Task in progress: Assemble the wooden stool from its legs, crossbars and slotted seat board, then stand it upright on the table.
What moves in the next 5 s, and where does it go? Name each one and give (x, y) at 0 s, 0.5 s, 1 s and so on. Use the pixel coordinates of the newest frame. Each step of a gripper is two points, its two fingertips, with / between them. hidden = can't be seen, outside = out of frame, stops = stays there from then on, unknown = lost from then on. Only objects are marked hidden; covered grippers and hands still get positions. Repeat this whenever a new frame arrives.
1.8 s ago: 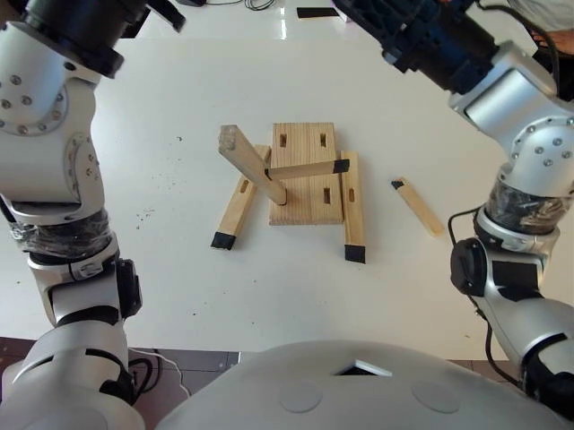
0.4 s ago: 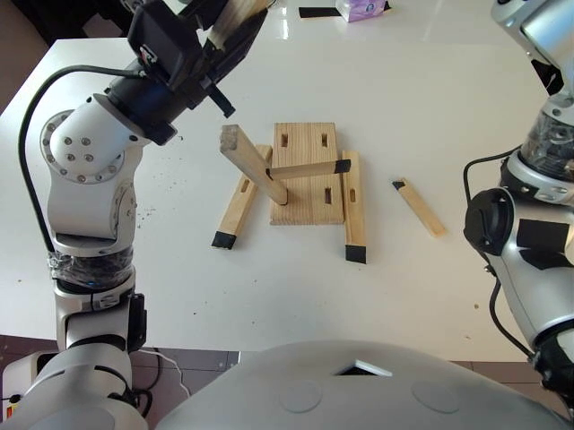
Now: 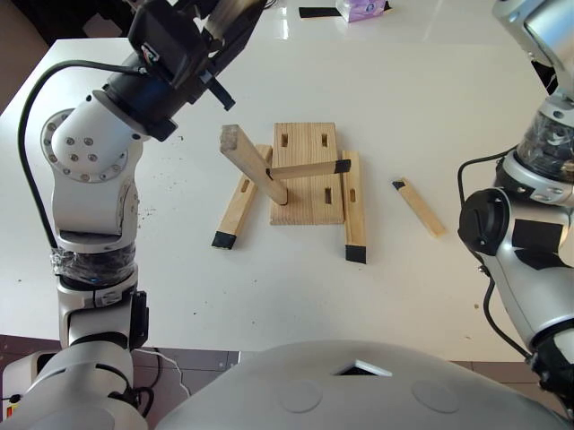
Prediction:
slotted wooden seat board: (307, 173) (307, 173) (307, 173) (307, 173) (307, 173) (304, 174) (301, 176) (299, 177) (300, 174) (295, 171) (293, 170)
wooden stool leg: (256, 166) (256, 166) (256, 166) (256, 166) (256, 166) (250, 165) (242, 165) (236, 164) (239, 160) (234, 158) (232, 158)
wooden crossbar with black tape: (309, 169) (309, 169) (309, 169) (309, 169) (309, 169) (303, 171) (296, 172) (291, 173) (293, 169) (288, 166) (286, 165)
wooden stool leg: (242, 3) (240, 3) (377, 31) (391, 134) (379, 152) (373, 159) (367, 164) (362, 167) (356, 162) (348, 157) (341, 156)
left gripper: (239, 0)/(268, 0) (213, 0)/(262, 7) (140, 38)/(177, 45) (117, 80)/(146, 64) (138, 92)/(166, 80) (155, 97)/(183, 87) (172, 101)/(200, 93) (185, 107)/(213, 98) (187, 116)/(213, 106) (199, 122)/(223, 113) (207, 127)/(232, 121)
right gripper: outside outside (399, 0)/(390, 0) (382, 103)/(377, 131) (371, 121)/(367, 149) (366, 129)/(362, 157) (362, 134)/(358, 162) (357, 137)/(353, 166) (347, 135)/(344, 163) (337, 130)/(334, 157) (328, 129)/(326, 157)

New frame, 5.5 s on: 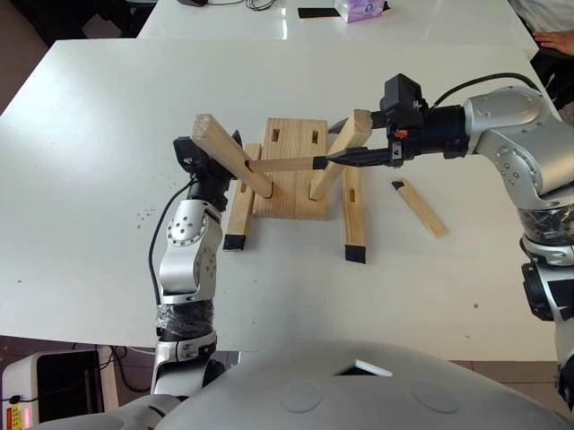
slotted wooden seat board: (293, 168) (293, 162) (293, 161) (294, 160) (291, 157) (290, 155) (289, 153) (287, 154) (287, 157) (292, 160) (304, 161)
wooden stool leg: (233, 157) (230, 145) (230, 142) (232, 139) (227, 140) (226, 134) (225, 129) (224, 129) (223, 132) (228, 134) (245, 135)
wooden crossbar with black tape: (287, 164) (283, 155) (282, 153) (282, 151) (278, 150) (278, 146) (277, 142) (276, 141) (275, 145) (281, 148) (297, 150)
wooden stool leg: (342, 155) (336, 148) (335, 147) (335, 145) (331, 142) (329, 138) (327, 135) (326, 135) (327, 138) (333, 140) (350, 142)
wooden stool leg with black tip: (244, 196) (242, 195) (241, 195) hidden hidden (235, 193) stops
left gripper: (213, 134)/(238, 130) (107, 61)/(136, 46) (245, 102)/(257, 100) (289, 135)/(295, 137) (289, 114)/(295, 116) (307, 131)/(312, 134) (279, 76)/(285, 78) (283, 111)/(289, 113) (287, 126)/(292, 128) (287, 128)/(292, 130) outside
right gripper: (328, 131)/(326, 158) (324, 124)/(319, 150) (323, 123)/(317, 149) (324, 121)/(318, 147) (319, 119)/(315, 145) (317, 114)/(313, 138) (317, 111)/(312, 135) (316, 112)/(310, 136) (316, 115)/(311, 139) (323, 117)/(318, 141) (340, 120)/(337, 143)

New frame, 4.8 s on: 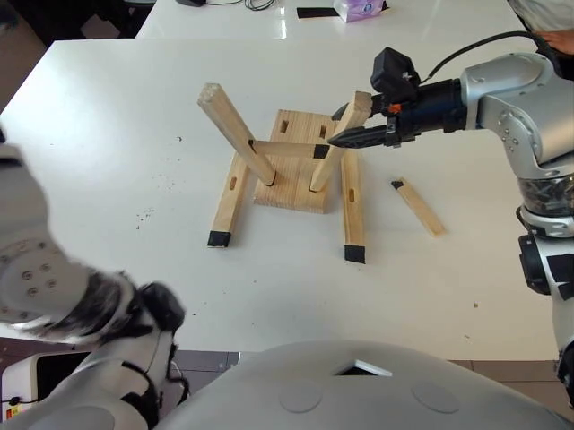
slotted wooden seat board: (299, 161) (307, 163) (301, 167) (310, 162) (304, 158) (311, 162) (295, 170) (299, 166) (307, 161) stops
wooden stool leg: (237, 134) (252, 138) (248, 147) (260, 138) (251, 132) (262, 138) (243, 150) (248, 144) (258, 137) (262, 139) (255, 141)
wooden crossbar with black tape: (289, 149) (303, 152) (301, 158) (311, 152) (301, 147) (312, 152) (295, 162) (298, 157) (307, 151) (311, 153) (305, 156)
wooden stool leg: (342, 141) (357, 144) (355, 147) (363, 142) (352, 138) (364, 142) (348, 150) (350, 146) (359, 142) (363, 143) (357, 146)
left gripper: outside (203, 97)/(209, 100) (135, 93)/(141, 94) (205, 117)/(210, 119) (100, 113)/(107, 114) (229, 129)/(234, 132) (169, 131)/(175, 133) (178, 147)/(183, 149) (210, 147)/(216, 149) (209, 97)/(215, 100) (155, 35)/(162, 37)
right gripper: (332, 117)/(327, 142) (347, 123)/(345, 146) (344, 126)/(344, 150) (353, 121)/(352, 144) (342, 117)/(340, 140) (354, 121)/(352, 145) (336, 130)/(335, 154) (337, 125)/(336, 149) (347, 121)/(344, 145) (350, 123)/(347, 149) (338, 111)/(335, 138)

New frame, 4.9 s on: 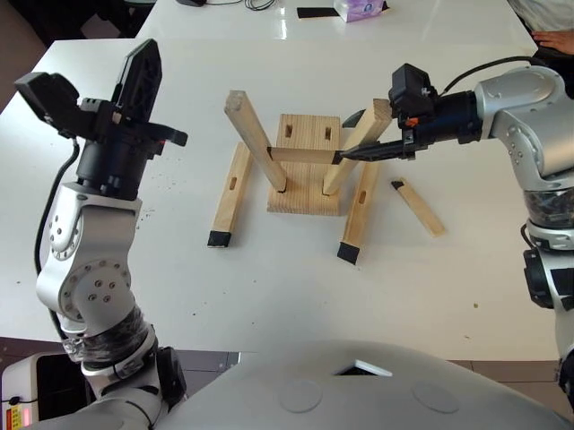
slotted wooden seat board: (307, 164) (306, 164) (306, 164) (307, 163) (308, 165) (309, 166) (308, 167) (304, 174) (298, 190) stops
wooden stool leg: (256, 141) (255, 141) (255, 141) (256, 141) (261, 145) (264, 148) (261, 148) (245, 142) (223, 122) (224, 116) (224, 116)
wooden crossbar with black tape: (305, 156) (305, 156) (305, 156) (307, 156) (310, 158) (312, 159) (310, 160) (290, 164) (251, 162) (239, 153) (239, 153)
wooden stool leg: (357, 146) (357, 146) (357, 146) (359, 145) (363, 145) (366, 145) (363, 148) (336, 167) (266, 194) (240, 188) (240, 188)
wooden stool leg with black tip: (231, 193) (231, 193) (231, 193) (231, 193) (231, 193) (231, 193) (231, 193) (229, 193) (221, 189) (213, 185) (213, 185)
wooden crossbar with black tape: (419, 207) (419, 207) (419, 207) (419, 207) (419, 207) (419, 207) (419, 207) (419, 207) (423, 211) (438, 225) (438, 225)
left gripper: (149, 39)/(155, 41) (180, 18)/(188, 18) (205, 0)/(213, 0) (234, 39)/(239, 43) outside outside (234, 144)/(237, 149) (281, 169)/(283, 173) (252, 158)/(255, 163) (220, 167)/(222, 171) (252, 213)/(254, 217)
right gripper: (343, 125)/(339, 155) (321, 56)/(317, 69) (303, 0)/(299, 0) (311, 43)/(307, 51) outside outside (359, 104)/(357, 109) (319, 157)/(318, 161) (294, 178)/(294, 184) (328, 129)/(327, 133) (325, 147)/(325, 150)

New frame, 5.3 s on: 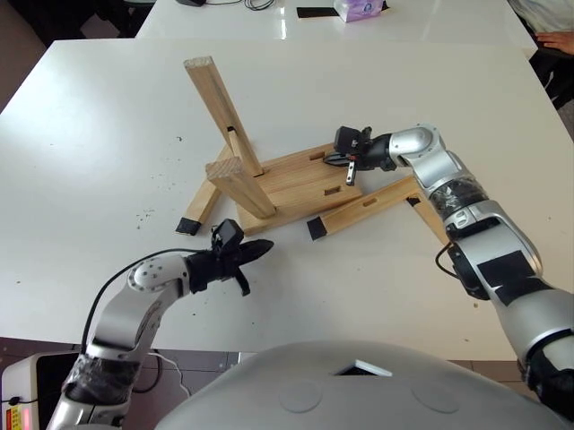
slotted wooden seat board: (295, 188) (294, 186) (293, 184) (301, 188) (307, 190) stops
wooden stool leg: (224, 116) (247, 101) (271, 86) (310, 89) (345, 97) (356, 99) stops
wooden crossbar with black tape: (239, 153) (244, 136) (250, 119) (275, 113) (302, 110) (312, 109) stops
wooden stool leg: (240, 188) (227, 161) (214, 134) (233, 114) (259, 100) (269, 95) stops
wooden stool leg with black tip: (363, 207) (365, 213) (367, 218) stops
wooden crossbar with black tape: (438, 225) (438, 225) (438, 225) (438, 225) (438, 225) (438, 225) (438, 225) (438, 225) (437, 220) (436, 207) (455, 107)
left gripper: (272, 241)/(274, 245) (264, 220)/(266, 223) (256, 199)/(258, 202) (260, 188)/(262, 191) (268, 181)/(269, 184) (246, 164)/(248, 167) (175, 133)/(179, 135) (143, 132)/(148, 133) (148, 141)/(152, 142) (150, 131)/(154, 132) (126, 92)/(131, 93)
right gripper: (324, 158)/(323, 161) (327, 166)/(326, 170) (329, 175)/(329, 178) (330, 196)/(331, 203) (327, 210)/(328, 218) (354, 181)/(354, 187) (422, 182)/(413, 189) (454, 210)/(439, 220) (453, 222)/(439, 233) (450, 218)/(441, 226) (458, 136)/(453, 142)

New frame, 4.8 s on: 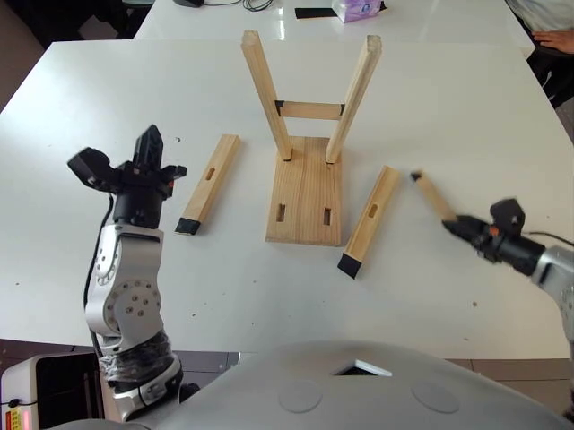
wooden crossbar with black tape: (435, 199) (432, 71) (393, 11) (369, 32) (345, 53) (321, 73) (276, 102) (231, 130) (195, 152) (196, 153) (212, 154)
left gripper: (151, 125)/(155, 125) (188, 58)/(194, 60) (291, 0)/(300, 4) (303, 9)/(312, 18) (316, 17)/(325, 32) (329, 26)/(338, 46) (282, 65)/(291, 83) (236, 105)/(245, 120) (198, 137)/(207, 150) (200, 138)/(209, 151) (216, 140)/(225, 153)
right gripper: (448, 216)/(442, 222) (439, 95)/(432, 106) (408, 25)/(398, 47) (394, 54)/(387, 77) (381, 82)/(375, 107) (367, 111)/(364, 137) (388, 96)/(377, 116) (409, 81)/(389, 95) (425, 71)/(398, 79) (420, 79)/(394, 87) (420, 86)/(395, 93)

